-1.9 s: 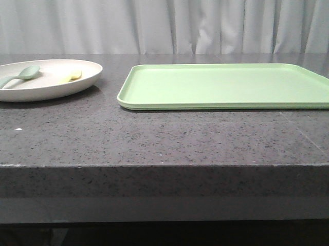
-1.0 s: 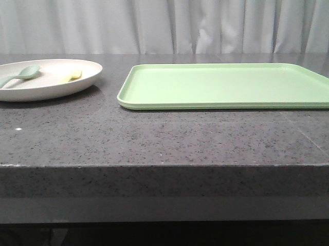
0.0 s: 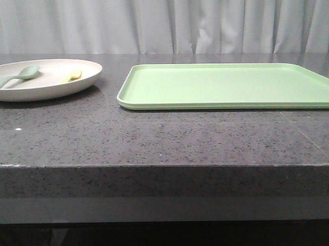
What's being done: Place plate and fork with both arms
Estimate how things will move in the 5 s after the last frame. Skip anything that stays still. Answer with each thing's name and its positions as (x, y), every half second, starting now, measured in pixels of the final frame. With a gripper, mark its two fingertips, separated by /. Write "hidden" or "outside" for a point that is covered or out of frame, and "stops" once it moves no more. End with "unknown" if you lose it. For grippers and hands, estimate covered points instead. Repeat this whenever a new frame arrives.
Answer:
cream plate: (45, 80) (45, 80) (45, 80) (45, 80) (45, 80) (45, 80) (45, 80) (45, 80) (45, 80) (48, 69) (53, 52)
yellow fork: (69, 77) (69, 77) (69, 77) (69, 77) (69, 77) (69, 77) (69, 77) (69, 77) (69, 77) (74, 67) (82, 50)
pale green spoon: (19, 77) (19, 77) (19, 77) (19, 77) (19, 77) (19, 77) (19, 77) (19, 77) (19, 77) (22, 67) (27, 50)

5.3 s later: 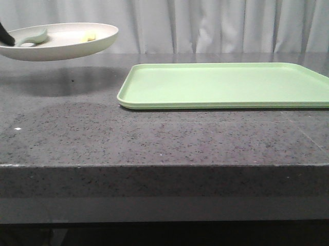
cream plate: (57, 42) (138, 36) (212, 60) (233, 74) (233, 76) stops
yellow fork: (87, 39) (166, 37) (235, 61) (254, 77) stops
pale green spoon: (31, 39) (114, 33) (185, 56) (201, 69) (200, 71) (202, 73) stops
robot's left gripper: (2, 42)/(3, 41) (86, 34)/(87, 33) (158, 61)/(159, 60) (171, 67)/(172, 66) (169, 70)/(172, 68) (159, 69)/(181, 61) outside outside outside outside outside
robot's right gripper: outside outside outside outside outside outside outside outside outside outside (269, 13)/(301, 15)

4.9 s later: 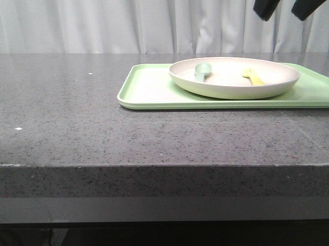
yellow fork: (254, 78) (254, 78) (254, 78) (253, 79) (252, 79) (262, 62) (290, 20) (316, 38) (319, 61) (310, 76) (309, 83)
robot's right gripper: (270, 8)/(302, 12) (259, 39)/(289, 38) (251, 64)/(271, 64) (247, 75)/(264, 76) (249, 76)/(258, 77) (253, 58)/(261, 58) (289, 8)/(295, 8) outside (313, 67)/(318, 69) (311, 68)/(316, 70) (306, 78)/(312, 81)

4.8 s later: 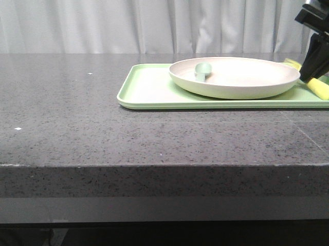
yellow fork: (308, 80) (310, 86) stops
robot's right gripper: (308, 75)/(312, 77) (303, 76)/(318, 83) (327, 16)/outside outside outside outside outside stops

